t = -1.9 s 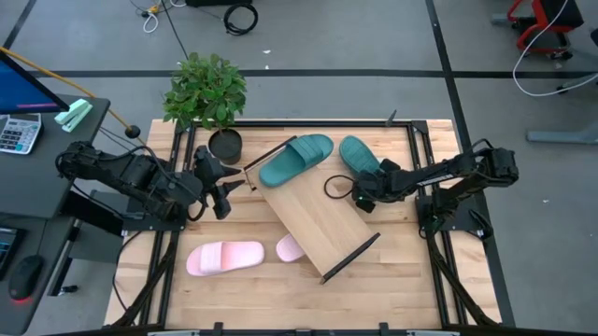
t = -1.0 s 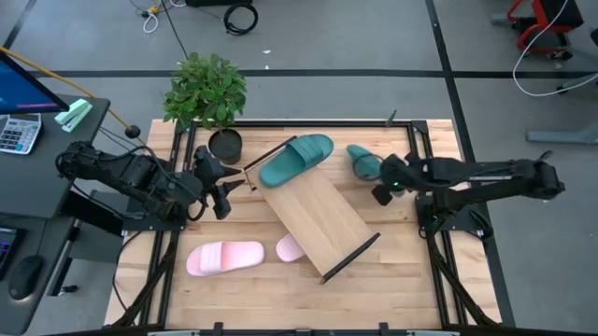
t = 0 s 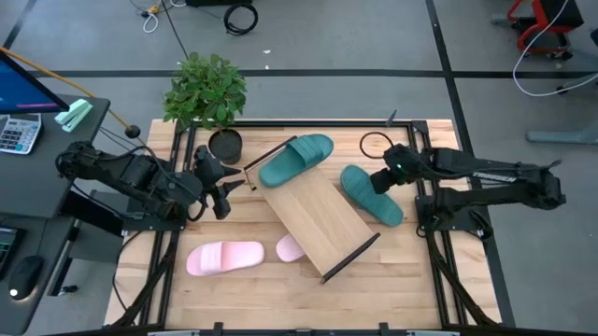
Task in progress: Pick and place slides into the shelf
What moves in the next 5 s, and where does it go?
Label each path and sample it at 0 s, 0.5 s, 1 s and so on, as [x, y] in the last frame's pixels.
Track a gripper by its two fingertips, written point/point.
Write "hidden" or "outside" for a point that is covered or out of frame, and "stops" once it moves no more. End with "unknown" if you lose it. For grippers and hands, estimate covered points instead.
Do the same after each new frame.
teal slide sandal: [371, 195] [371, 195] [371, 195] [368, 195] [370, 191] [375, 150] [351, 125] [323, 130] [307, 143] [291, 156] [288, 158]
robot's right gripper: [377, 178]/[381, 176] [370, 180]/[376, 176] [360, 180]/[367, 173] [355, 180]/[358, 177] [361, 172]/[362, 172] [376, 132]/[376, 132] [372, 91]/[372, 91] [331, 118]/[331, 118] [303, 139]/[302, 139] [306, 146]/[306, 146] [310, 163]/[309, 160]

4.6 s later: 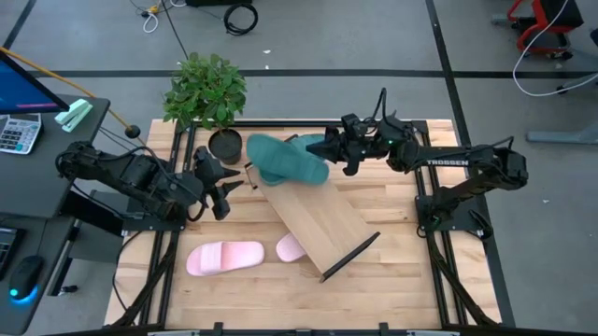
teal slide sandal: [288, 159] [288, 158] [288, 158] [288, 158] [284, 158] [279, 158] stops
robot's right gripper: [306, 147]/[306, 147] [313, 162]/[313, 157] [331, 181]/[326, 167] [327, 178]/[317, 165] [324, 178]/[314, 167] [318, 175]/[311, 167] [320, 165]/[319, 165] [329, 169]/[329, 160] [311, 150]/[316, 144] [311, 152]/[316, 148] [311, 154]/[315, 150]

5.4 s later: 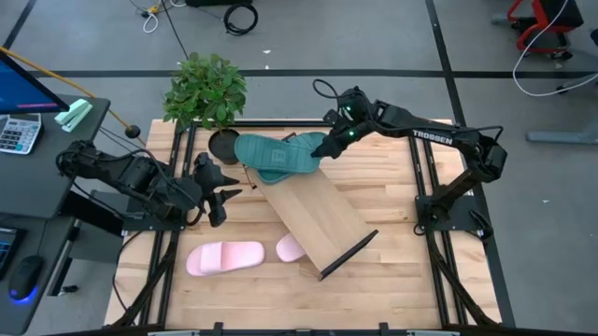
teal slide sandal: [277, 154] [275, 154] [273, 156] [281, 162] [291, 170] [296, 199] [297, 219] stops
robot's right gripper: [310, 155]/[315, 151] [307, 156]/[311, 152] [307, 156]/[309, 155] [309, 156]/[309, 156] [317, 139]/[317, 139] [332, 144]/[332, 143] [337, 185]/[331, 174] [318, 203]/[309, 191] [298, 215]/[288, 207] [293, 218]/[283, 212] [289, 221]/[282, 216]

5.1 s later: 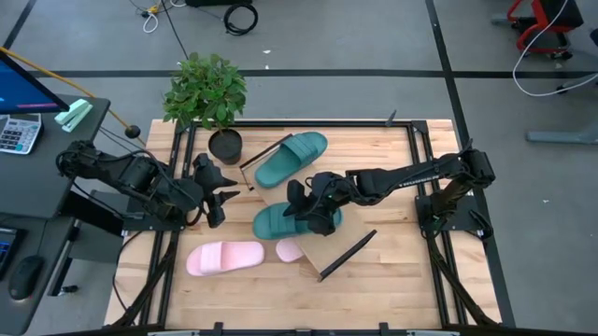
teal slide sandal: [297, 219] [296, 215] [313, 192] [323, 179] [334, 181] [335, 186] [329, 180] [321, 176] [313, 180] [309, 183] [307, 182]
robot's left gripper: [237, 184]/[240, 192] [237, 184]/[240, 192] [237, 184]/[240, 192] [237, 177]/[240, 185] [236, 172]/[239, 180] stops
robot's right gripper: [288, 219]/[283, 215] [286, 208]/[286, 208] [295, 186]/[294, 186] [320, 153]/[320, 152] [346, 157]/[347, 157] [344, 170]/[344, 169] [340, 164]/[341, 163] [334, 162]/[335, 162] [328, 168]/[329, 167] [310, 171]/[315, 169] [310, 173]/[317, 169]

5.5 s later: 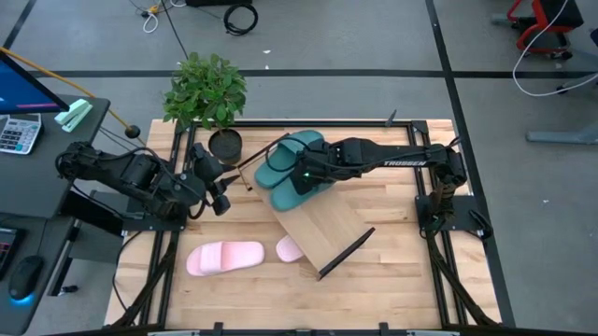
robot's left gripper: [236, 168]/[240, 176] [236, 168]/[240, 176] [236, 168]/[240, 176] [235, 169]/[239, 176] [236, 175]/[240, 182] [236, 186]/[239, 193] [235, 192]/[238, 199] stops
robot's right gripper: [313, 172]/[319, 169] [314, 169]/[319, 167] [308, 172]/[316, 168] [315, 167]/[323, 162] [344, 144]/[352, 140] [322, 131]/[326, 129] [315, 142]/[315, 142] [311, 145]/[311, 145] [325, 151]/[325, 151] [325, 157]/[325, 157] [322, 158]/[322, 158]

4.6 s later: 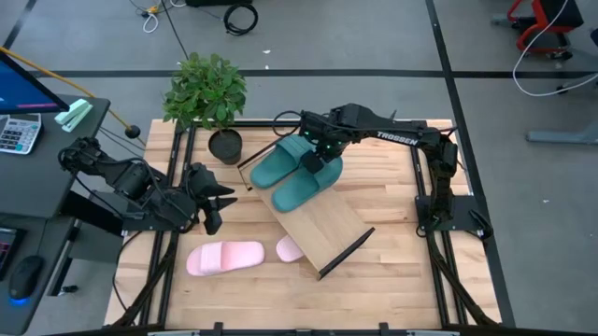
robot's left gripper: [234, 192]/[237, 199] [234, 192]/[236, 199] [233, 192]/[236, 199] [233, 191]/[236, 199] [233, 191]/[236, 199] [235, 205]/[239, 212] [247, 228]/[253, 235] [264, 254]/[270, 255] [279, 263]/[286, 264] [276, 266]/[286, 269] [277, 269]/[286, 272]
robot's right gripper: [324, 157]/[324, 157] [322, 158]/[322, 158] [346, 143]/[350, 141] [371, 165]/[375, 163] [386, 201]/[390, 199] [386, 209]/[390, 207] [388, 202]/[391, 201] [390, 201]/[392, 198] [390, 200]/[392, 197] [391, 206]/[393, 204] [391, 206]/[394, 204]

